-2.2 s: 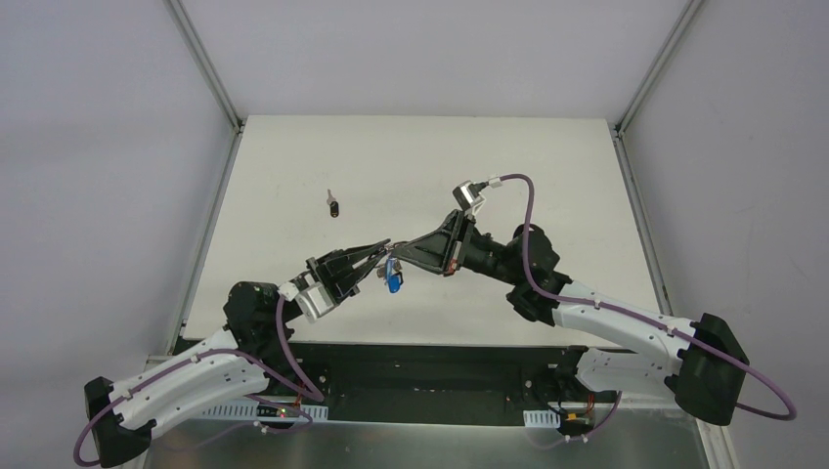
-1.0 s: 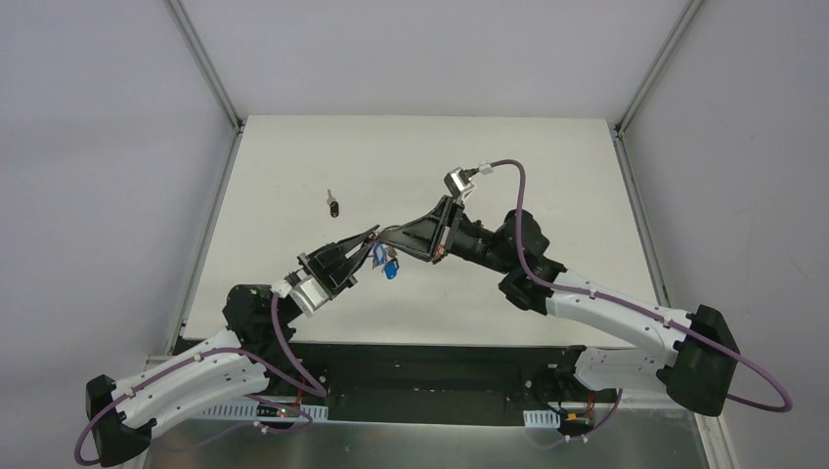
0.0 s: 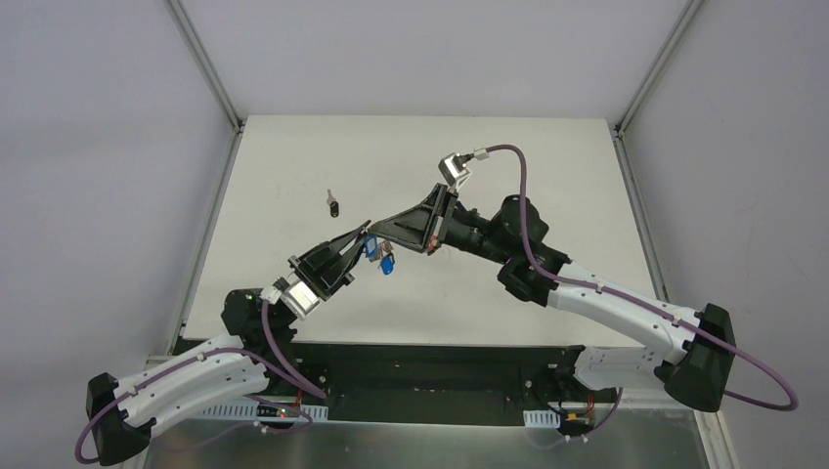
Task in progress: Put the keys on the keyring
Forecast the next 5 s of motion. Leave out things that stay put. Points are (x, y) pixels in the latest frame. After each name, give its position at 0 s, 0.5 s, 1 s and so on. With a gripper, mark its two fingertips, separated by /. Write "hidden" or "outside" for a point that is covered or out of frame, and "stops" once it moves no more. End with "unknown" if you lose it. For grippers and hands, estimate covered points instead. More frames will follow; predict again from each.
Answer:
keyring with blue-tagged keys: (381, 246) (386, 250) (393, 256) (403, 262) (405, 257) (415, 255) (426, 265) (418, 239) hidden (427, 216) (430, 219)
robot's left gripper: (376, 225)/(378, 227) (387, 225)/(389, 227) (396, 233)/(404, 245) (401, 243)/(402, 245) (401, 242)/(402, 244) (415, 237)/(416, 239) (434, 243)/(435, 244) (441, 212)/(442, 213) (372, 188)/(374, 189) (443, 210)/(460, 239) (447, 189)/(474, 220)
robot's right gripper: (371, 227)/(371, 227) (370, 223)/(370, 223) (392, 223)/(392, 223) (404, 229)/(404, 229) (425, 228)/(425, 228) (458, 243)/(469, 246) (474, 261)/(487, 265) (481, 261)/(495, 265) (479, 264)/(494, 269) (484, 267)/(500, 272) (495, 263)/(512, 268)

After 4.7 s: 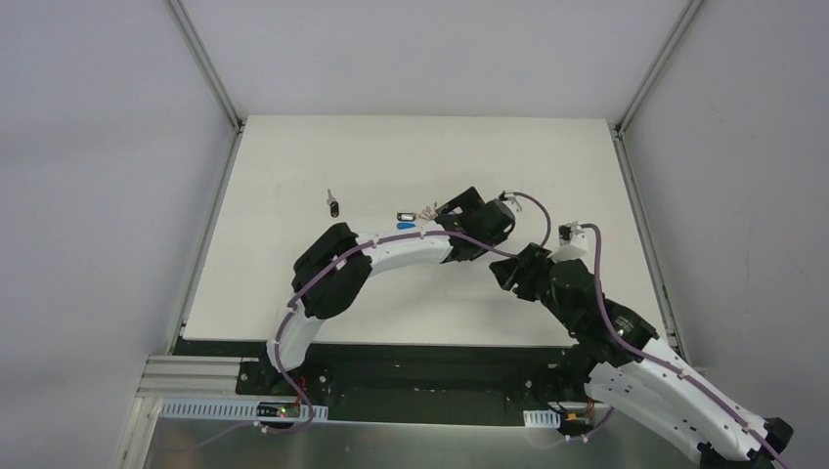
keyring with blue-tagged keys: (427, 216) (432, 221) (433, 224) (428, 223) (426, 223) (426, 223) (426, 223) (426, 223) (426, 223) (433, 264) (427, 291)
robot's left gripper: (449, 208)/(469, 238) (417, 190)/(449, 218) (355, 226)/(395, 243) (357, 255)/(392, 272) (358, 259)/(392, 277) (358, 259)/(393, 277) (358, 259)/(393, 277) (358, 260)/(393, 277) (361, 261)/(395, 279) (386, 258)/(412, 288) (408, 266)/(422, 308)
robot's right gripper: (493, 264)/(509, 269) (487, 259)/(505, 263) (445, 239)/(463, 243) (424, 242)/(436, 246) (428, 240)/(436, 243) (431, 238)/(436, 240) (435, 239)/(440, 241) (440, 236)/(442, 237) (442, 241)/(442, 241) (440, 252)/(440, 252) (440, 275)/(440, 275)

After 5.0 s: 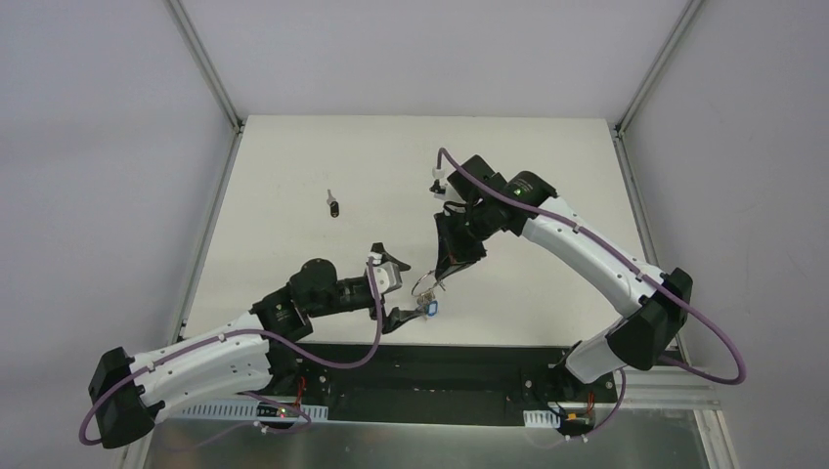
robot's left gripper: (411, 267)/(424, 311) (424, 266)/(433, 312) (431, 269)/(437, 300) (437, 282)/(439, 291) (435, 287)/(435, 289) (430, 285)/(430, 287) (431, 283)/(431, 285) (431, 282)/(432, 284) (430, 281)/(431, 283) (430, 281)/(431, 283) (420, 266)/(430, 292)
robot's right gripper: (439, 276)/(439, 276) (435, 285)/(435, 285) (433, 288)/(433, 288) (433, 288)/(433, 288) (431, 287)/(431, 287) (424, 286)/(430, 285) (435, 281)/(445, 275) (426, 281)/(434, 273) (423, 276)/(427, 272) (423, 273)/(423, 273) (424, 266)/(424, 266)

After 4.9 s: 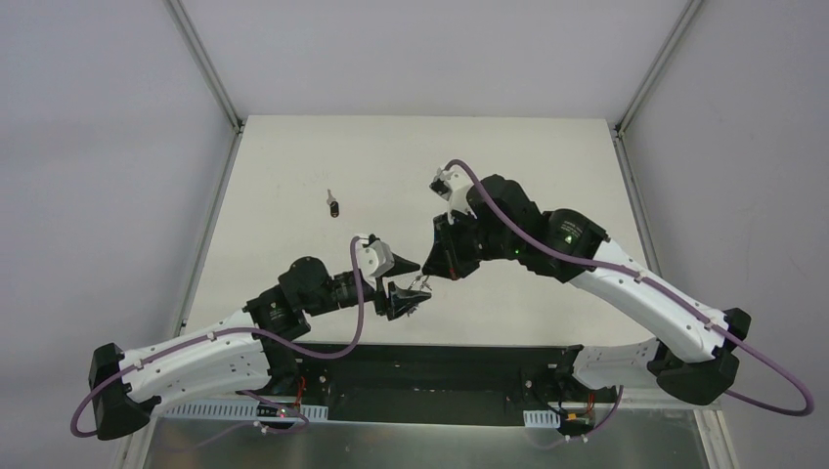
robot's left gripper: (421, 267)/(431, 291) (418, 255)/(429, 280) (422, 257)/(429, 272) (424, 261)/(428, 270) stops

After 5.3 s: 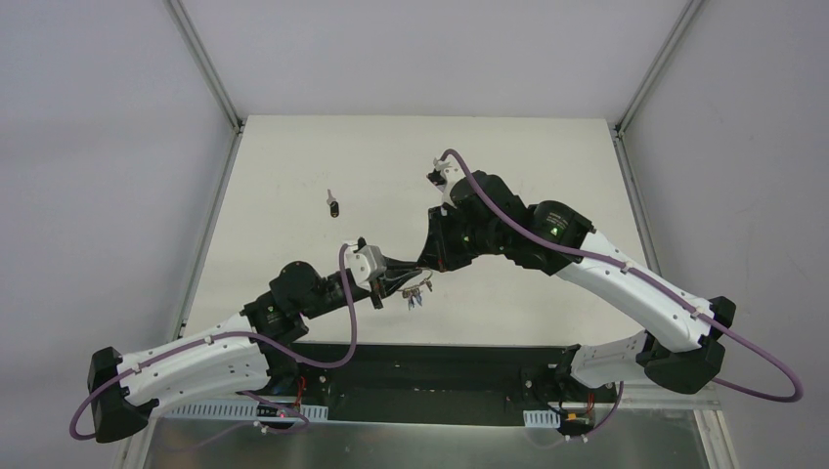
keyring with blue-tagged keys: (414, 286) (413, 285) (411, 286) (409, 291) (402, 286) (390, 269) (383, 261) (387, 276) (379, 286) (362, 284) (336, 270)
robot's left gripper: (420, 265)/(421, 267) (418, 261)/(419, 263) (414, 259)/(415, 261) (411, 262)/(412, 263) (407, 266)/(408, 267) (387, 240)/(389, 241) (387, 239)/(389, 240) (385, 249)/(386, 250) (371, 257)/(373, 258) (355, 257)/(357, 258) (334, 251)/(336, 251)
robot's right gripper: (421, 261)/(421, 261) (419, 260)/(419, 260) (418, 261)/(418, 261) (414, 269)/(414, 269) (412, 278)/(412, 278) (412, 327)/(412, 327) (419, 317)/(420, 316) (421, 265)/(433, 260) (399, 237)/(411, 236) (364, 220)/(375, 220) (339, 203)/(350, 205)

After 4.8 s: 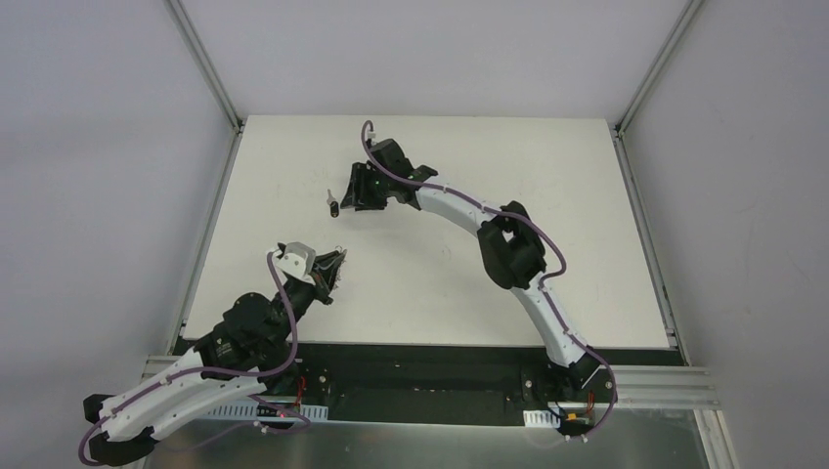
keyring with blue-tagged keys: (337, 269) (336, 271) (342, 276) (342, 277) (336, 274) (338, 276) (337, 275) (337, 275) (340, 276) (344, 278) (362, 288)
black-headed key: (333, 203) (333, 203) (333, 203) (341, 214) (395, 236) (416, 244) (414, 244) (412, 245) (411, 245) (410, 246) (414, 266)
robot's left gripper: (339, 251)/(340, 252) (333, 251)/(335, 252) (333, 251)/(334, 252) (332, 251)/(334, 252) (333, 252)/(334, 252) (334, 252)/(336, 253) (334, 252)/(336, 253) (335, 253)/(336, 253) (335, 253)/(336, 253) (337, 253)/(338, 254) (359, 264)/(360, 265)
robot's right gripper: (343, 205)/(355, 207) (327, 192)/(336, 195) (319, 190)/(327, 195) (326, 203)/(334, 206) (381, 236)/(390, 238) (395, 240)/(407, 240) (402, 259)/(414, 266) (403, 246)/(411, 255) (411, 250)/(411, 250) (413, 251)/(413, 251) (414, 263)/(414, 263)

